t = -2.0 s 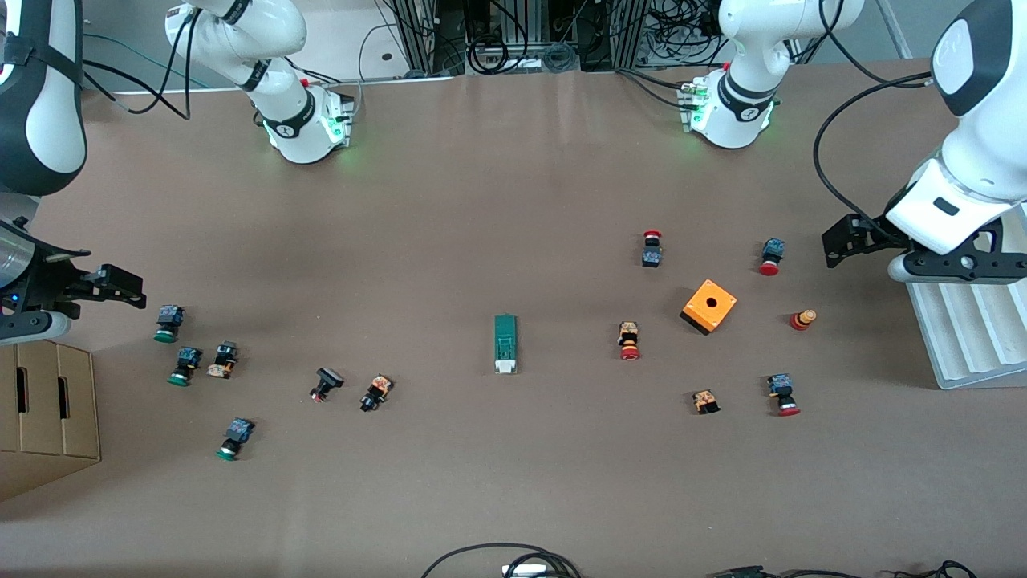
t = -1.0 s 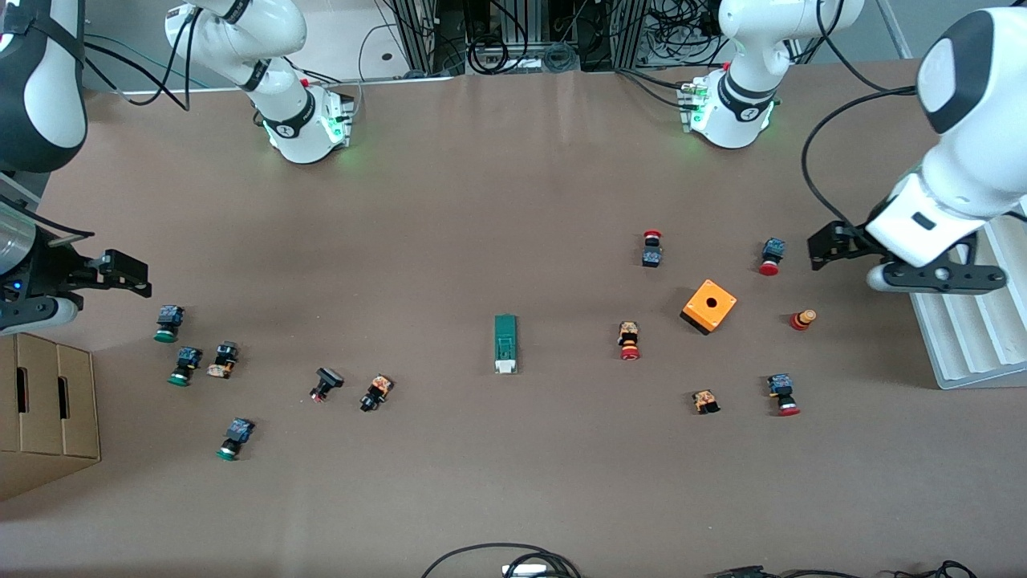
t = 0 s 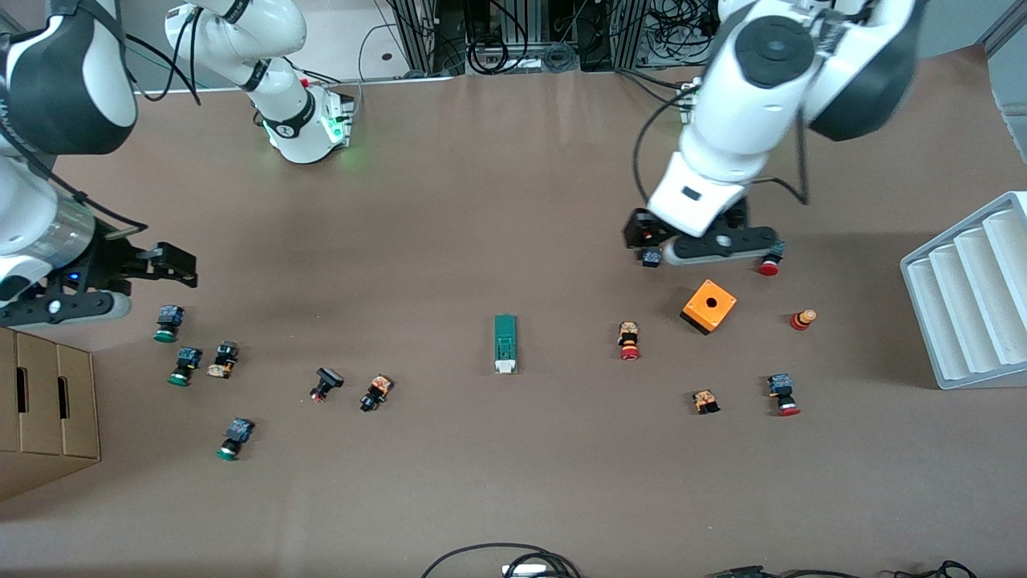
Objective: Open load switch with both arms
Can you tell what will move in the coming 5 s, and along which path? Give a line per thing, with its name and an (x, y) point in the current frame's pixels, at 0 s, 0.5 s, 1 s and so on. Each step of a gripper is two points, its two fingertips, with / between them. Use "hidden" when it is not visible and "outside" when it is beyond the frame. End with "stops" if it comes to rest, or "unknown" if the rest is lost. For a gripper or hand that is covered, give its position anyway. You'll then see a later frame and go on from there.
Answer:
robot's left gripper: (641, 256)/(698, 249) (576, 256)/(631, 247) (522, 254)/(573, 241) (489, 265)/(537, 255) (473, 281)/(517, 278) (475, 298)/(517, 295) (485, 313)/(525, 312) stops
robot's right gripper: (132, 291)/(193, 284) (152, 286)/(211, 277) (196, 286)/(255, 271) (228, 325)/(286, 307) (269, 372)/(321, 343) (296, 390)/(341, 354) (318, 388)/(356, 347) (361, 399)/(393, 356) (391, 410)/(417, 364) (456, 406)/(471, 360) (468, 408)/(481, 364)

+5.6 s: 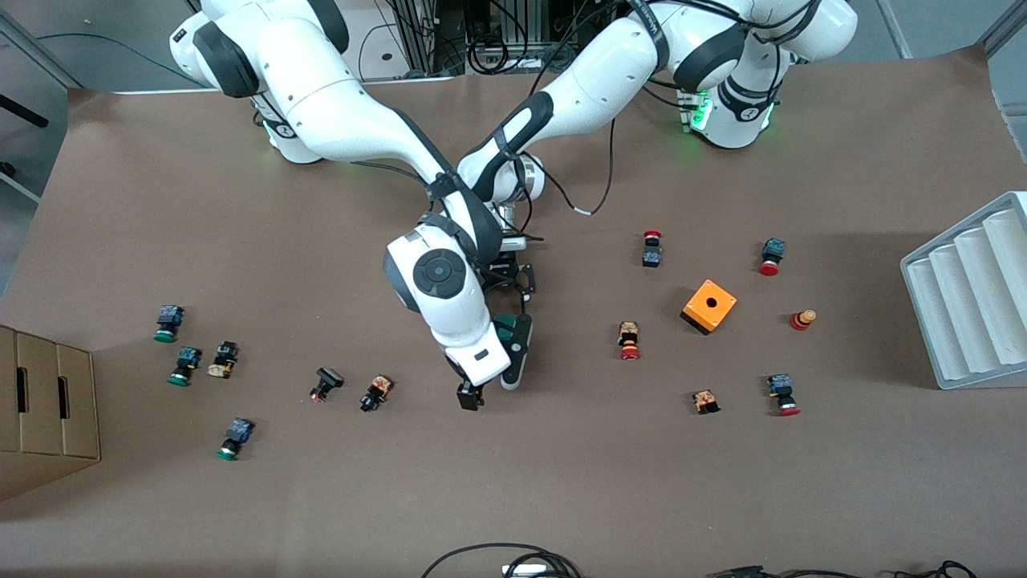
robot's right gripper: (481, 403)/(492, 360) (489, 397)/(500, 356) (498, 393)/(509, 353) (495, 395)/(506, 355) (500, 391)/(510, 352) (499, 391)/(508, 352) (498, 391)/(508, 353) (500, 389)/(508, 355) (504, 385)/(511, 354) stops

